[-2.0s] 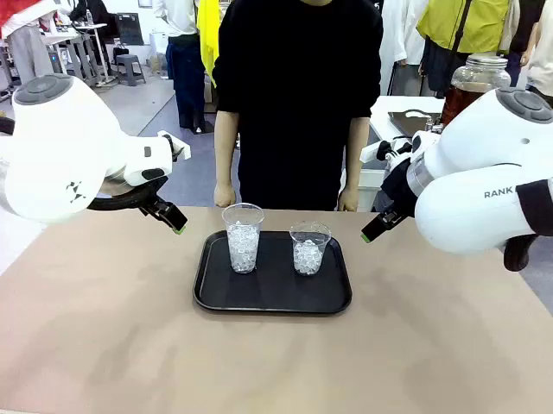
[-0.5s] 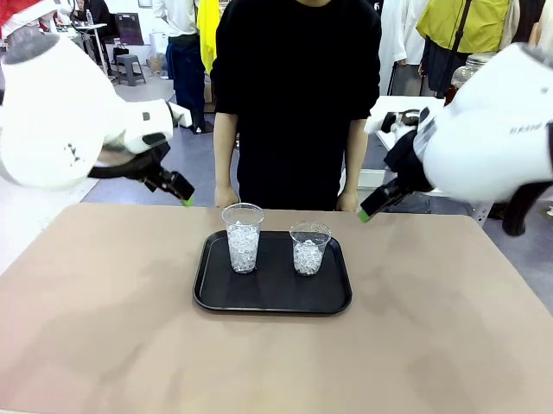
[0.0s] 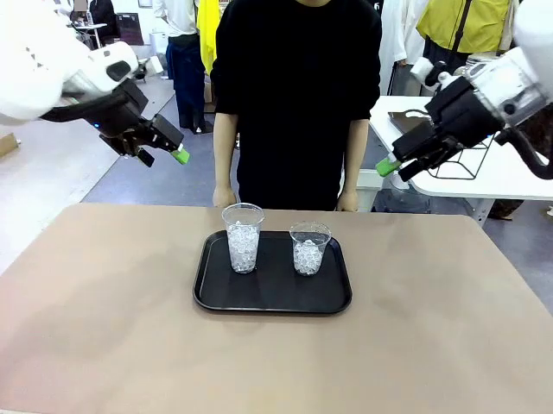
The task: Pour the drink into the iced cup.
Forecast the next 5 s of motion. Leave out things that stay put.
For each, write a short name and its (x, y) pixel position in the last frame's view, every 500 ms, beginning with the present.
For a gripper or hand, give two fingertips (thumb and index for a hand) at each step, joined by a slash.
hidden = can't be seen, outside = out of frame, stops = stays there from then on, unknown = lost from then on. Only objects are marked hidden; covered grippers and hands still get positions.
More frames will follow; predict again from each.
hand on the left: (234, 204)/(227, 209) (234, 204)/(227, 209) (237, 204)/(230, 209) (239, 204)/(233, 209) (242, 204)/(235, 209) (244, 204)/(238, 209) (249, 197)/(245, 202) (256, 159)/(257, 163) (268, 136)/(274, 143) (296, 176)/(305, 198) (308, 193)/(317, 220)
robot's left gripper: (184, 161)/(153, 162) (178, 163)/(151, 176) (179, 165)/(151, 178) (168, 161)/(146, 183) (159, 146)/(148, 179) (164, 138)/(159, 172) (153, 133)/(150, 168) stops
robot's right gripper: (402, 179)/(381, 172) (411, 188)/(399, 167) (413, 189)/(399, 169) (408, 189)/(401, 158) (415, 179)/(420, 138) (412, 173)/(419, 132) stops

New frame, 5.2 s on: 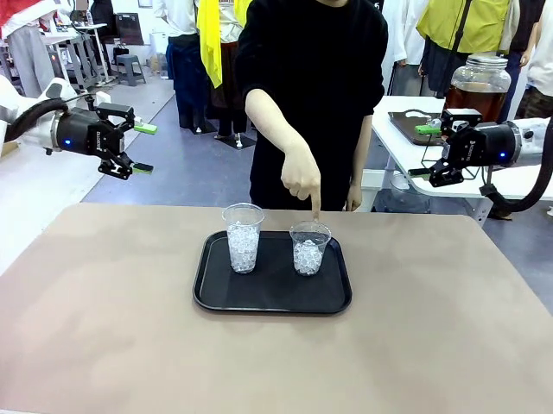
robot's right gripper: (411, 174)/(417, 134) (411, 165)/(421, 131) (409, 165)/(421, 153) (406, 168)/(418, 159) (402, 160)/(414, 160) (385, 180)/(393, 197) (372, 194)/(378, 214) (372, 195)/(378, 215) (363, 205)/(369, 224) (347, 216)/(351, 237) (338, 229)/(343, 250)

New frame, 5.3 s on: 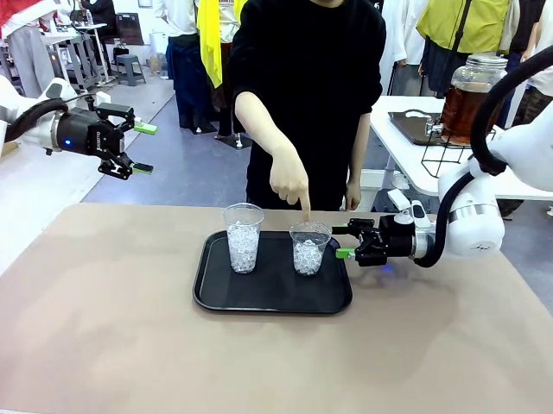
short clear plastic cup with ice: (309, 248) (309, 248) (309, 248) (309, 248) (309, 248) (309, 248) (307, 250) (309, 235) (316, 191) (320, 174) (319, 176)
hand on the left: (298, 197)/(308, 223) (281, 164)/(291, 182) (253, 168)/(248, 174) (250, 180)/(246, 186) (247, 192)/(243, 197) (246, 194)/(243, 199) (246, 194)/(243, 199) (246, 194)/(243, 199) (247, 195)/(243, 200) (247, 195)/(243, 201) (244, 193)/(238, 204)
robot's right gripper: (333, 232)/(337, 253) (324, 233)/(328, 254) (319, 236)/(323, 256) (313, 238)/(318, 258) (309, 240)/(314, 261) (304, 241)/(309, 261) (300, 244)/(304, 258) (303, 231)/(306, 243) (310, 181)/(314, 190) (312, 170)/(316, 179) (312, 172)/(316, 181)

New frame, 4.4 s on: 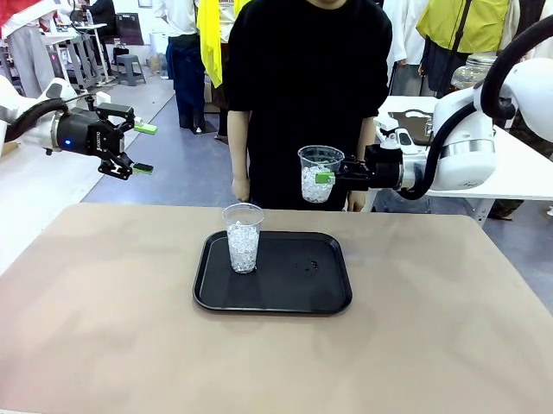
hand on the left: (248, 195)/(244, 201) (245, 194)/(239, 203) (273, 150)/(261, 166) (324, 134)/(299, 147) (343, 150)/(310, 159) (341, 158)/(306, 167) (341, 158)/(307, 168) (341, 158)/(307, 168) (341, 156)/(309, 167) (337, 155)/(308, 165) (335, 154)/(307, 163)
robot's right gripper: (313, 169)/(316, 178) (312, 172)/(316, 181) (312, 172)/(316, 181) (312, 172)/(316, 181) (312, 172)/(316, 181) (312, 172)/(316, 181) (312, 172)/(316, 181) (312, 172)/(316, 181) (316, 172)/(321, 184) (335, 172)/(341, 185) (372, 190)/(381, 207)

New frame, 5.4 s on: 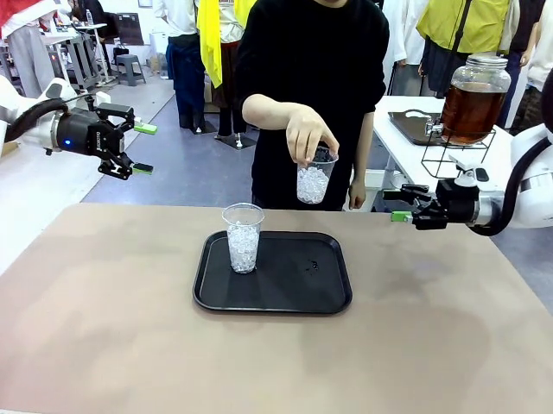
short clear plastic cup with ice: (314, 174) (315, 174) (315, 166) (337, 156) (372, 149) (400, 147) (414, 151) (421, 153) stops
hand on the left: (335, 154)/(308, 162) (335, 153)/(309, 161) (332, 144)/(313, 152) (351, 136)/(344, 141) (384, 132)/(389, 133) (417, 125)/(429, 123) (431, 120)/(440, 118) (433, 120)/(441, 117) (437, 122)/(444, 117) stops
hand on the right: (351, 205)/(356, 208) (349, 205)/(354, 207) (348, 203)/(353, 205) (358, 185)/(365, 185) (375, 157)/(386, 153) (398, 143)/(411, 137) (412, 149)/(425, 140) stops

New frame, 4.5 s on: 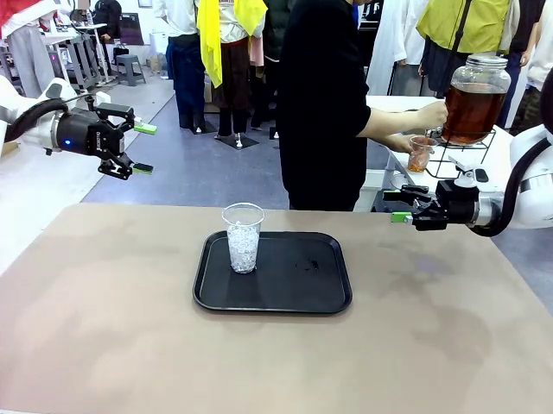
short clear plastic cup with ice: (421, 154) (421, 154) (421, 154) (421, 154) (421, 154) (409, 153) (401, 149) (410, 132) (420, 116) (424, 110) (424, 110)
hand on the left: (439, 124)/(446, 119) (439, 124)/(446, 119) (439, 124)/(446, 119) (434, 123)/(442, 117) (429, 123)/(438, 115) (429, 128)/(438, 117) (423, 137)/(431, 126) (392, 164)/(393, 160) (361, 190)/(355, 195) (347, 202)/(340, 209) (346, 204)/(339, 211)
hand on the right: (413, 152)/(427, 141) (413, 152)/(427, 141) (413, 152)/(427, 141) (413, 152)/(427, 141) (413, 152)/(427, 141) (400, 149)/(414, 140) (393, 144)/(406, 137) (407, 129)/(416, 121) (422, 113)/(426, 105) outside outside

